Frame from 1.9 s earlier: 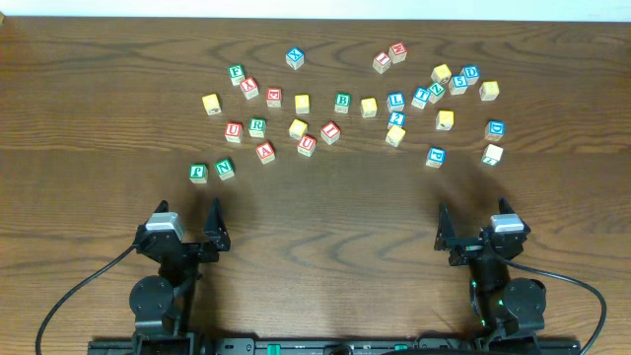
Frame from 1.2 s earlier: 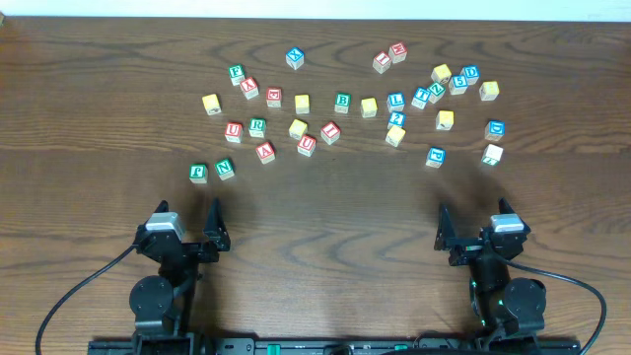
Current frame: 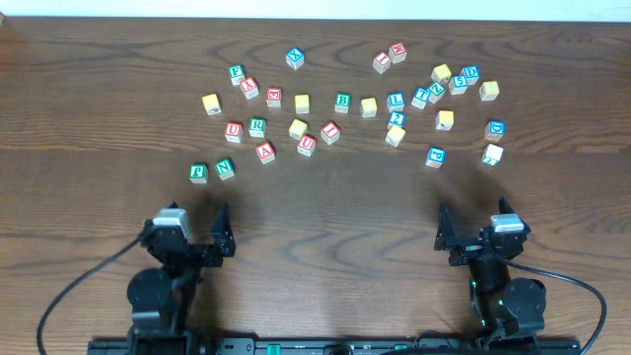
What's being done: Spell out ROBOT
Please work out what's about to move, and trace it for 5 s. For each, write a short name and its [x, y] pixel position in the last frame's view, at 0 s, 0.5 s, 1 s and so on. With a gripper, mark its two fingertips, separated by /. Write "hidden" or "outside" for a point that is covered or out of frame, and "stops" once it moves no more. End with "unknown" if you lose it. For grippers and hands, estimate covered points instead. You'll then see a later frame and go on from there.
robot's left gripper: [177, 204]/[224, 205] [161, 93]/[213, 89] [183, 107]/[230, 103] [191, 86]/[238, 83] [215, 105]/[260, 110] [238, 119]/[278, 122] [240, 119]/[280, 121] [243, 121]/[280, 123] [245, 122]/[280, 124] [246, 126]/[279, 128] [247, 126]/[273, 128]

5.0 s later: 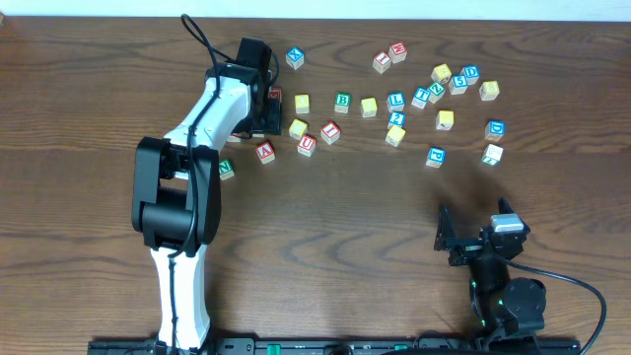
robot's left gripper: [247, 126]/[273, 128] [247, 126]/[273, 128] [249, 128]/[270, 129] [253, 128]/[266, 129] [252, 118]/[263, 119] [225, 127]/[239, 128] [274, 174]/[285, 174] [275, 195]/[285, 195] [276, 193]/[287, 193] [274, 194]/[288, 195] [268, 194]/[293, 195]

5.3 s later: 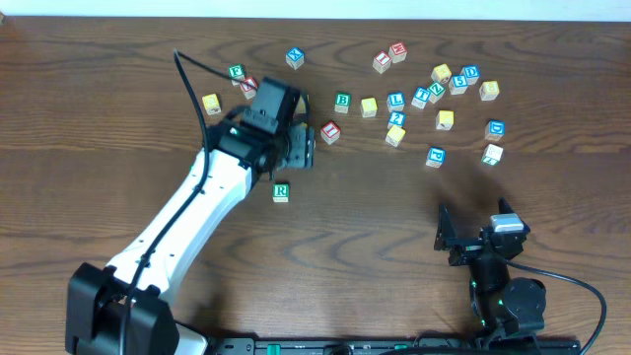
robot's left gripper: [272, 144]/[307, 147] [274, 92]/[313, 97] [281, 98]/[317, 103] [277, 98]/[311, 101] [285, 105]/[318, 108] [288, 99]/[320, 101] [287, 98]/[316, 100] [287, 101]/[315, 104] [293, 100]/[309, 102] stops

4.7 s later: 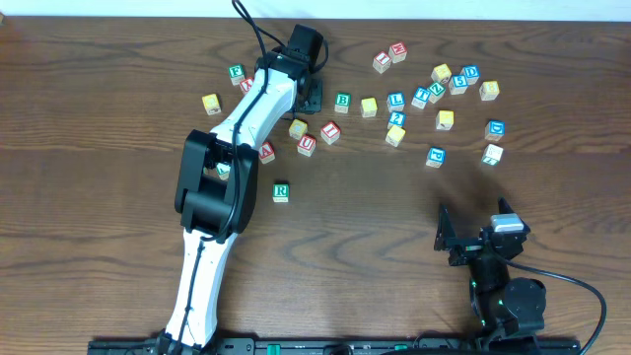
robot's left gripper: [295, 102]/[306, 103] [292, 96]/[303, 97] [285, 100]/[298, 102] [304, 166]/[316, 167] [299, 195]/[311, 196] [297, 197]/[308, 198] [292, 194]/[303, 194] [296, 196]/[307, 197] stops

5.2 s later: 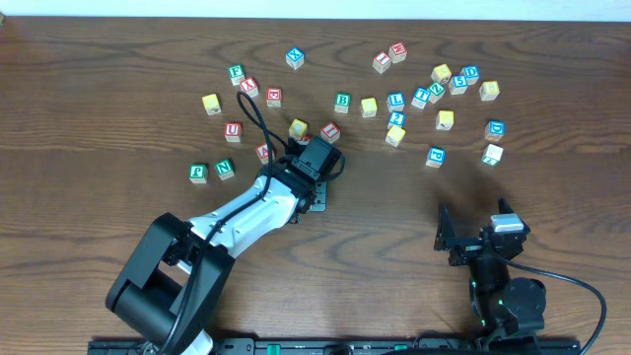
robot's left gripper: [293, 192]/[311, 193] [293, 191]/[311, 193] [285, 161]/[316, 165] [310, 100]/[342, 105] [319, 90]/[350, 96] [329, 87]/[359, 93] [330, 94]/[359, 101] [330, 96]/[359, 103] [331, 99]/[355, 105] stops

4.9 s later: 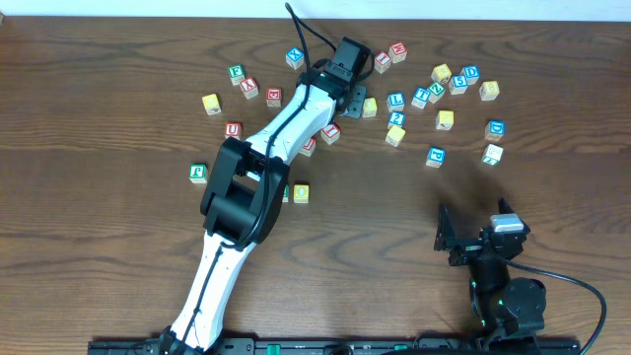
robot's left gripper: [334, 95]/[354, 101] [332, 99]/[352, 105] [333, 97]/[352, 103] [336, 98]/[349, 101] [336, 93]/[347, 96] [289, 72]/[305, 76] [310, 178]/[324, 179] [330, 193]/[343, 194] [318, 193]/[330, 195] stops

